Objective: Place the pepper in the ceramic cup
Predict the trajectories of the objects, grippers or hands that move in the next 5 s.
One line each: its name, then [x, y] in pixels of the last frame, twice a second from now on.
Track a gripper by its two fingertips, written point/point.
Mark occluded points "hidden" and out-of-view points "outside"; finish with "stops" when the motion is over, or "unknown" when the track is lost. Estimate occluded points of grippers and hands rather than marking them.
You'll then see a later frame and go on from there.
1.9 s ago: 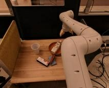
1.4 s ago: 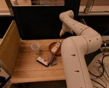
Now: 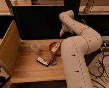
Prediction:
robot's right gripper: [61, 36]/[72, 34] [61, 33]/[72, 32] [63, 28]/[73, 29] [62, 37]/[73, 37] [59, 46]/[71, 44] [59, 46]/[71, 44] [55, 50]/[67, 49] [52, 51]/[64, 52] [48, 57]/[59, 56] [47, 58]/[58, 57] [49, 58]/[60, 59]

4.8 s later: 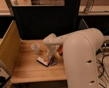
dark red pepper: [52, 59] [52, 59] [52, 60] [51, 60] [50, 58] [48, 54] [45, 49] [39, 46] [36, 45] [34, 45] [35, 46]
robot's right gripper: [48, 58]/[59, 58] [50, 57]/[61, 59] [48, 60]/[58, 61] [47, 62]/[55, 62] [48, 60]/[51, 60] [48, 56]/[51, 55] [44, 49]/[47, 49] [38, 47]/[41, 46] [34, 46]/[37, 45] [34, 46]/[36, 45] [31, 47]/[39, 44]

